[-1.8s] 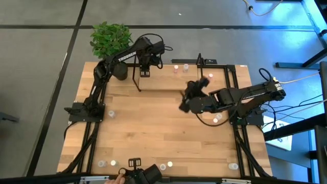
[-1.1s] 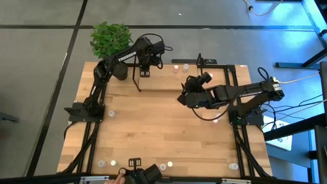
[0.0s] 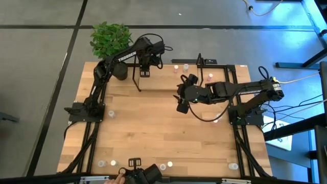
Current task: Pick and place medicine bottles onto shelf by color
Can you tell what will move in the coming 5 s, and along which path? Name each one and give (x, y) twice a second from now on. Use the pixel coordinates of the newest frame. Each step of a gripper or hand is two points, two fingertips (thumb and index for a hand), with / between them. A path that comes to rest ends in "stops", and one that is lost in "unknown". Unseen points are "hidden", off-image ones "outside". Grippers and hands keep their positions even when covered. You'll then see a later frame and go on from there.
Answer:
hand on the left: (124, 178)/(122, 173) (125, 180)/(123, 175) (127, 176)/(124, 172) (128, 173)/(124, 170) (129, 171)/(125, 168) (129, 170)/(126, 166) (130, 169)/(127, 164) (129, 170)/(126, 163) (127, 175)/(124, 166) (123, 181)/(121, 174) outside
robot's left gripper: (143, 67)/(143, 70) (144, 68)/(144, 71) (142, 68)/(142, 71) (143, 67)/(143, 70) (142, 68)/(142, 70) (143, 68)/(143, 71) (143, 68)/(143, 72) (143, 66)/(142, 72) (142, 65)/(141, 71) (143, 61)/(144, 69) (137, 77)/(138, 85)

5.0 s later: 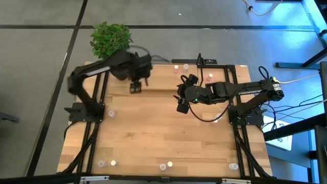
robot's left gripper: (137, 77)/(138, 85) (133, 102)/(133, 111) (130, 117)/(130, 126) (131, 116)/(132, 125) (132, 117)/(133, 126) (132, 117)/(133, 126) (132, 119)/(133, 128) (132, 119)/(133, 128) (132, 119)/(133, 128) (132, 119)/(133, 129) (132, 134)/(130, 144)
robot's right gripper: (174, 96)/(177, 87) (174, 96)/(177, 87) (172, 107)/(174, 97) (173, 137)/(170, 127) (168, 149)/(165, 139) (169, 155)/(165, 145) (166, 161)/(161, 152) (164, 172)/(158, 163) stops

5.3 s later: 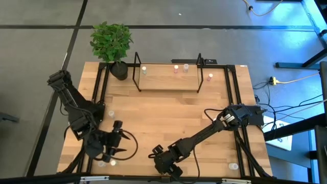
hand on the right: outside outside outside outside outside outside outside (169, 181)/(171, 176) (168, 176)/(171, 171) (167, 173)/(171, 167) (168, 171)/(173, 166)
robot's left gripper: (130, 140)/(127, 150) (129, 140)/(126, 150) (129, 140)/(126, 150) (129, 140)/(126, 150) (130, 136)/(128, 146) (131, 126)/(132, 136) (134, 112)/(137, 121) (135, 108)/(139, 116) stops
robot's right gripper: (164, 172)/(158, 164) (163, 170)/(160, 165) (162, 168)/(159, 163) (159, 157)/(156, 152) (156, 136)/(153, 131) (154, 112)/(152, 107) (154, 88)/(154, 83) (157, 71)/(158, 67) stops

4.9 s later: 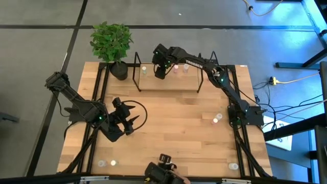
robot's left gripper: (135, 107)/(139, 116) (135, 107)/(139, 116) (135, 108)/(139, 116) (135, 108)/(139, 116) (135, 108)/(139, 116) (130, 109)/(134, 117) (118, 109)/(123, 116) (115, 108)/(120, 114) (110, 110)/(115, 115) stops
robot's right gripper: (158, 71)/(160, 67) (159, 71)/(160, 67) (158, 72)/(161, 66) (159, 69)/(162, 62) (158, 77)/(159, 69) (166, 110)/(161, 102) (167, 121)/(162, 112) (169, 124)/(164, 115) (170, 128)/(165, 120) (166, 119)/(162, 109) (166, 119)/(162, 109)

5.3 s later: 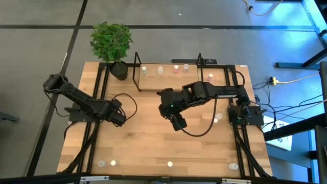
robot's left gripper: (109, 110)/(114, 115) (110, 110)/(116, 115) (110, 111)/(117, 115) (114, 114)/(120, 118) (114, 114)/(119, 118) (116, 116)/(119, 119) (129, 115)/(132, 118) (148, 113)/(149, 117) (159, 113)/(159, 117) stops
robot's right gripper: (166, 119)/(162, 109) (166, 119)/(162, 109) (166, 119)/(162, 109) (166, 119)/(162, 109) (166, 119)/(162, 109) (166, 119)/(163, 110) (174, 110)/(172, 99) (178, 105)/(178, 94) (179, 102)/(179, 92) (178, 102)/(178, 91) (175, 101)/(175, 90)

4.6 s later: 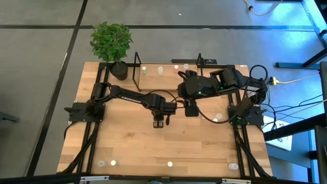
robot's left gripper: (160, 113)/(160, 117) (161, 113)/(161, 117) (161, 112)/(161, 118) (160, 111)/(160, 119) (144, 108)/(146, 116) (130, 113)/(134, 121) (121, 115)/(125, 122) stops
robot's right gripper: (177, 102)/(177, 91) (174, 101)/(175, 90) (174, 101)/(174, 90) (174, 101)/(174, 90) (173, 101)/(173, 90) (172, 101)/(172, 90) (170, 115)/(168, 104) (164, 123)/(160, 114) (160, 119)/(158, 111) stops

